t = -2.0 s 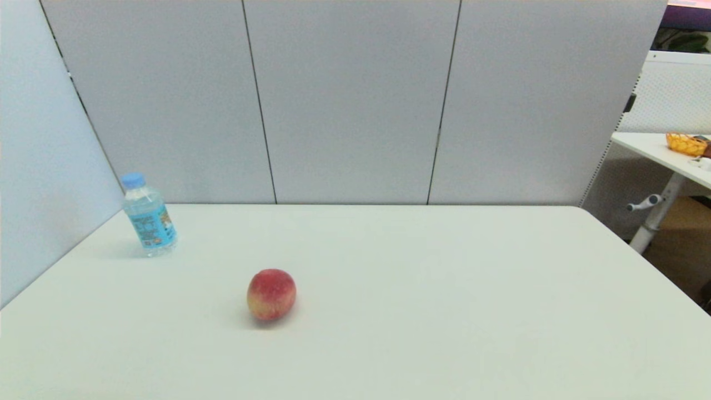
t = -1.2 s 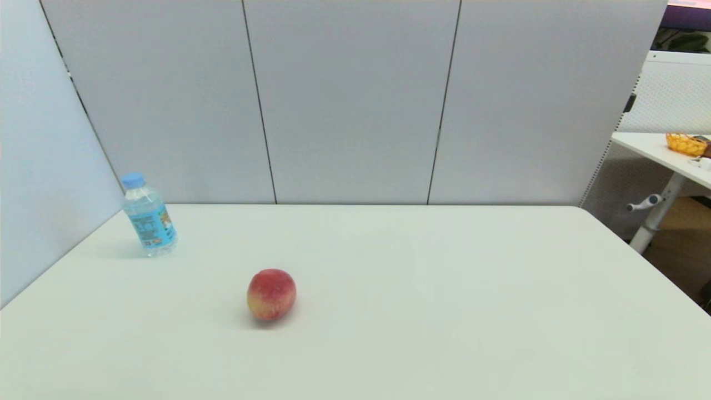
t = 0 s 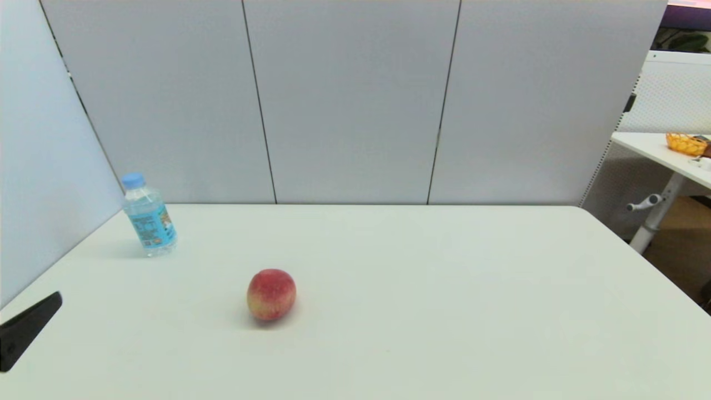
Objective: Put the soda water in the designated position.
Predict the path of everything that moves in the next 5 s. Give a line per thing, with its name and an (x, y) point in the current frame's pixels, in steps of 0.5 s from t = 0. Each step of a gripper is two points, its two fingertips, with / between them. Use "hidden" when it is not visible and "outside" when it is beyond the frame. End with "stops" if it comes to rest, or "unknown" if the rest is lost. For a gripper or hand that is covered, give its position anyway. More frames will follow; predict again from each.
black robot gripper: (59, 296)/(0, 300) (135, 234)/(60, 237) (161, 215)/(93, 217) (164, 197)/(101, 199) (162, 185)/(103, 187) (152, 189)/(95, 191) (159, 194)/(104, 195) (166, 192)/(114, 193) (170, 193)/(118, 194) (165, 196)/(126, 198) (162, 192)/(127, 194)

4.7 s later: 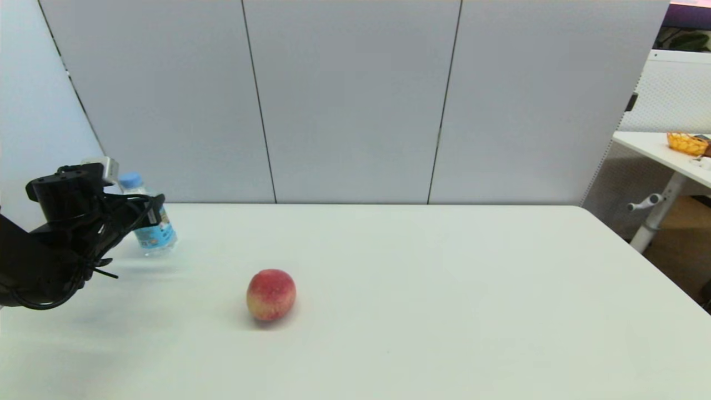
small water bottle with blue cap and label: (148, 216) (145, 207) (181, 192) (221, 177) (253, 193) (284, 212) (292, 217) stops
black robot gripper: (163, 197)/(129, 199) (160, 187)/(126, 190) (197, 173)/(163, 175) (237, 159)/(203, 161) (271, 176)/(237, 177) (303, 195)/(270, 194) stops

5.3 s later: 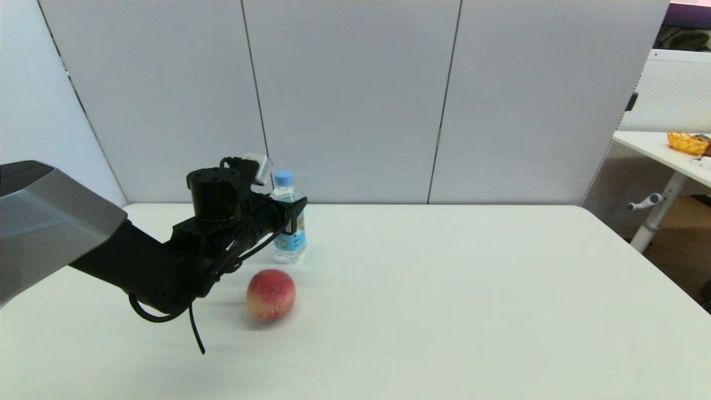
black robot gripper: (307, 200)/(273, 199) (308, 197)/(267, 192) (309, 199)/(267, 191) (273, 216)/(221, 203) (197, 233)/(133, 217) (77, 261)/(8, 248) (42, 344)/(0, 328) outside outside outside outside

